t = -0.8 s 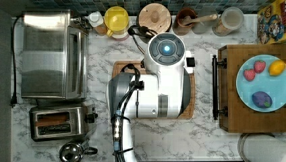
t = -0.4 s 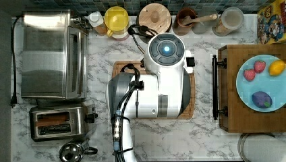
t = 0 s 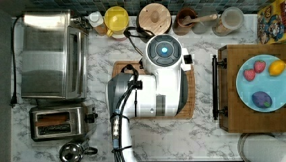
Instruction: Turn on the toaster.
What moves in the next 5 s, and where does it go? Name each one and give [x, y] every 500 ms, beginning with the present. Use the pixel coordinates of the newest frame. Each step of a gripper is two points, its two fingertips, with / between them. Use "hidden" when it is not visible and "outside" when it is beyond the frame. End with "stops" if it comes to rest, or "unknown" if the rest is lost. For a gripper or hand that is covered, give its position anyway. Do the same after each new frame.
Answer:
black toaster lever: [91, 119] hidden hidden hidden hidden [91, 118] [92, 117] [93, 116] [95, 115] [96, 115] [97, 114]
robot gripper: [156, 73]/[159, 72] [141, 84]/[143, 83] [126, 94]/[127, 94] [107, 110]/[109, 108] [96, 116]/[98, 114] [89, 119]/[91, 117] [90, 118]/[92, 116] [92, 117]/[93, 115] [93, 116]/[95, 115] [94, 115]/[96, 114] [96, 115]/[97, 113]

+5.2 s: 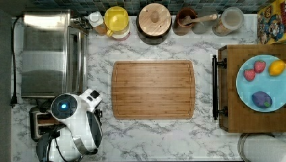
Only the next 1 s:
robot gripper: [96, 115]/[98, 113] [99, 111]/[101, 110] [102, 108]/[104, 107]

